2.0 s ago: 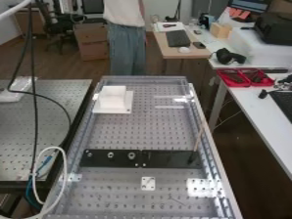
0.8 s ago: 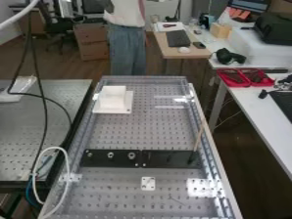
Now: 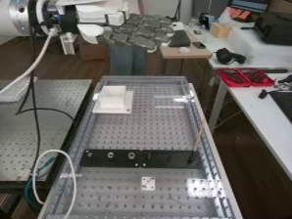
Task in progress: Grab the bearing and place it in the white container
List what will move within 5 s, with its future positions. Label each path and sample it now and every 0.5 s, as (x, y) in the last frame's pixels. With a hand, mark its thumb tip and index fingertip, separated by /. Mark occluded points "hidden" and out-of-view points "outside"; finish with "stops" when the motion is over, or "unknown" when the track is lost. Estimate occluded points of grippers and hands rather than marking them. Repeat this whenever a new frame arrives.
five-fingered robot hand: (133, 31)/(171, 21) (126, 61)/(166, 55) (116, 102)/(156, 97) (113, 122)/(149, 119) (119, 135)/(143, 133) (125, 143)/(139, 136) (127, 147)/(140, 140) (129, 150)/(142, 144) (130, 153)/(142, 146) (130, 154)/(142, 148) (130, 155)/(142, 150)
human hand, black glove on the left: outside outside (140, 3)/(148, 5) (139, 7)/(148, 11) (140, 12)/(149, 15) (142, 18)/(151, 21) (143, 21)/(152, 23) (145, 24)/(154, 26) (146, 25)/(155, 27) stops

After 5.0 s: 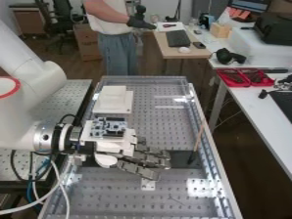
five-fingered robot hand: (130, 155)/(142, 150) (130, 155)/(142, 150) (130, 155)/(141, 151) (129, 156)/(139, 153) (129, 157)/(138, 155) (129, 156)/(137, 155) (129, 156)/(137, 154) (130, 153)/(138, 151) (132, 150)/(140, 147) (130, 136)/(138, 134) (127, 116)/(136, 114)
human hand, black glove on the left: (147, 26)/(156, 28) (147, 26)/(156, 28) (147, 26)/(156, 28) (147, 27)/(156, 29) (148, 27)/(156, 29) (148, 27)/(156, 29) (148, 27)/(156, 29) (148, 25)/(156, 26) (149, 21)/(157, 23) (147, 14)/(154, 16) (143, 8)/(151, 9)

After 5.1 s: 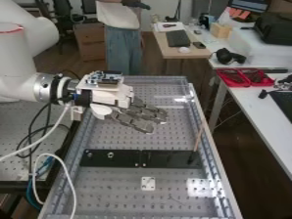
five-fingered robot hand: (127, 112)/(136, 110) (118, 97)/(126, 95) (111, 89)/(119, 88) (109, 85)/(117, 83) (107, 82)/(115, 80) (106, 83)/(115, 80) (109, 90)/(120, 87) (107, 82)/(125, 76) (106, 56)/(130, 51) (119, 45)/(150, 36) (131, 43)/(165, 35)
human hand, black glove on the left: (142, 6)/(150, 8) (137, 6)/(144, 7) (133, 5)/(139, 6) (132, 4)/(138, 5) (129, 6)/(136, 7) (128, 7)/(135, 9) (127, 10)/(137, 12) (127, 8)/(136, 11) outside outside outside
human hand, bare on the right: (141, 45)/(142, 49) (144, 43)/(145, 48) (144, 42)/(145, 47) (142, 43)/(143, 47) outside outside outside outside (167, 39)/(177, 38) stops

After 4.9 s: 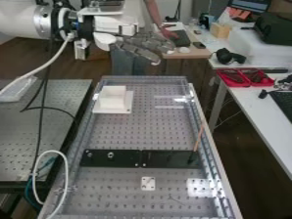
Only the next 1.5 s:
five-fingered robot hand: (131, 44)/(164, 36) (131, 36)/(167, 28) (129, 36)/(167, 28) (128, 36)/(167, 27)

